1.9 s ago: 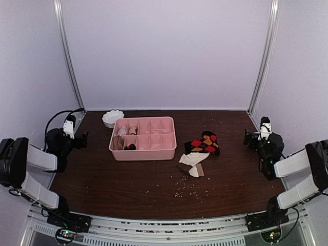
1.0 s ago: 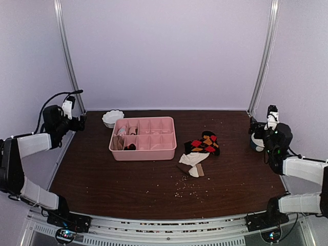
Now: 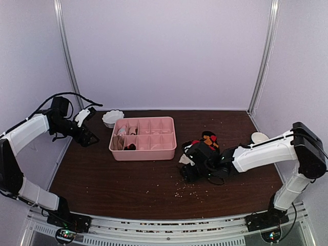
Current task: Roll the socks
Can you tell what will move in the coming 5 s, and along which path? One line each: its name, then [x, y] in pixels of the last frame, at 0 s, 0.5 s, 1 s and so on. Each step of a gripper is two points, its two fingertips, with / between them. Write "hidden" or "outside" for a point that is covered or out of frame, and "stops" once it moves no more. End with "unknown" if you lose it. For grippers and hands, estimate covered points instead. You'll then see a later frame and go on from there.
cream and brown sock: [192, 163] [192, 163] [192, 161] [193, 146] [186, 140] [174, 151] [174, 153] [177, 151] [174, 134] [164, 162] [162, 174]
robot's left gripper: [89, 130]/[99, 141] [89, 130]/[98, 141] [88, 132]/[98, 143] [88, 133]/[97, 144] [95, 139]/[102, 151] [106, 146]/[111, 159] [109, 145]/[117, 157] [113, 141]/[121, 153] [109, 130]/[115, 145] [108, 141]/[111, 157] [123, 155]/[122, 174]
robot's right gripper: [181, 172]/[194, 166] [179, 173]/[189, 170] [185, 174]/[190, 173] [189, 151]/[189, 151] [186, 129]/[186, 129] [175, 139]/[175, 139] [170, 152]/[170, 152] [178, 140]/[178, 140] [175, 124]/[175, 124] [158, 169]/[158, 169] [161, 187]/[161, 187]

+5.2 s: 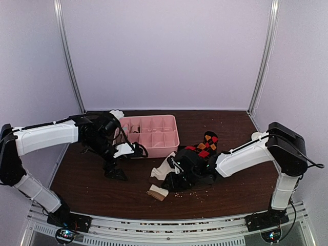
robot's left gripper: [130, 160]/[127, 180] [129, 159]/[126, 178] [111, 149]/[114, 167] [108, 150]/[111, 168] [110, 155]/[112, 174] [133, 174]/[126, 194] [145, 191]/[139, 201] [148, 187]/[144, 196] [148, 189]/[144, 198] [146, 195]/[145, 195] [148, 192]/[148, 193]
robot's right gripper: [162, 186]/[168, 186] [170, 194]/[181, 184] [155, 205]/[160, 193] [155, 201]/[158, 195] [155, 199]/[155, 199] [156, 197]/[156, 197] [155, 193]/[155, 193] [155, 195]/[155, 195] [154, 195]/[154, 195] [153, 194]/[155, 194] [163, 193]/[174, 186]

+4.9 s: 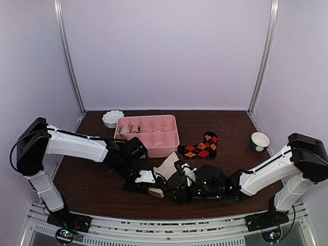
cream and brown sock: [164, 175] [164, 175] [164, 175] [164, 175] [164, 175] [166, 178] [168, 184] [172, 183] [177, 180] stops
robot's left gripper: [148, 192]/[148, 193] [146, 194]/[146, 195] [146, 195]/[145, 196] [145, 195]/[144, 196] [145, 194]/[143, 197] [150, 182]/[145, 195] [170, 168]/[167, 180] [178, 167]/[176, 178] [179, 159]/[175, 178] [166, 169]/[160, 186] [168, 182]/[164, 193]
robot's right gripper: [164, 193]/[173, 187] [190, 188]/[205, 178] [160, 202]/[165, 193] [152, 201]/[156, 195] [153, 196]/[153, 196] [168, 200]/[168, 200] [175, 207]/[175, 207] [178, 204]/[178, 204] [178, 197]/[178, 197] [173, 197]/[173, 197] [171, 195]/[171, 195]

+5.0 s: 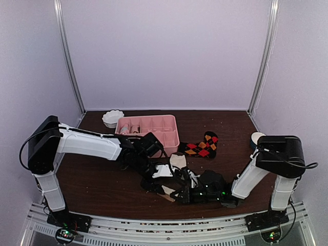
robot's left gripper: [168, 182]/[164, 194] [166, 187]/[164, 192] [163, 189]/[161, 194] [163, 190]/[162, 193] [164, 191]/[163, 193] [166, 193]/[165, 195] [165, 194]/[164, 196] [164, 194]/[164, 196] [160, 185]/[156, 196] [163, 192]/[158, 201] [164, 193]/[161, 199]
robot's right gripper: [171, 195]/[171, 195] [170, 194]/[170, 194] [170, 194]/[170, 194] [180, 197]/[187, 193] [197, 191]/[216, 181] [170, 212]/[174, 200] [169, 202]/[171, 196] [170, 201]/[171, 198] [171, 201]/[171, 200] stops

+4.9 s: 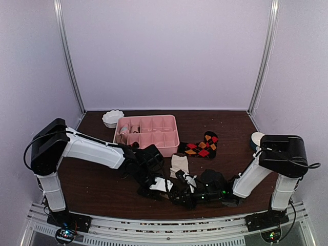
robot's left gripper: [164, 193]/[160, 200] [165, 192]/[163, 197] [163, 195]/[163, 195] [160, 199]/[160, 199] [163, 198]/[162, 199] [162, 198]/[162, 198] [161, 195]/[159, 200] [158, 183]/[153, 194] [167, 189]/[163, 198] [165, 193]/[163, 196] [167, 188]/[163, 197]
robot's right gripper: [172, 201]/[172, 200] [171, 201]/[171, 201] [176, 202]/[182, 196] [198, 179]/[217, 172] [184, 213]/[191, 201] [168, 205]/[171, 198] [169, 200]/[169, 200] [173, 198]/[174, 198] [172, 195]/[172, 195] [172, 197]/[172, 197] [172, 198]/[172, 198]

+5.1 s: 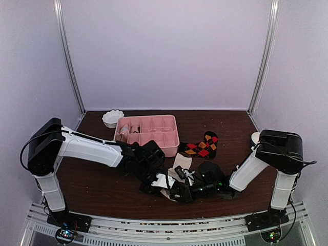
robot's left gripper: [167, 188]/[163, 197] [167, 188]/[164, 196] [166, 193]/[166, 194] [164, 194]/[163, 195] [163, 196]/[163, 196] [163, 195]/[163, 195] [163, 195]/[163, 195] [162, 196]/[162, 196] [162, 196]/[162, 197] [154, 185]/[151, 196] [167, 187]/[160, 200]
robot's right gripper: [172, 198]/[172, 198] [171, 199]/[171, 199] [171, 198]/[171, 198] [182, 194]/[183, 194] [197, 187]/[203, 184] [207, 185]/[226, 176] [178, 207]/[184, 190] [168, 205]/[170, 195] [168, 198]/[169, 196] [169, 199]/[169, 199] [172, 197]/[172, 197]

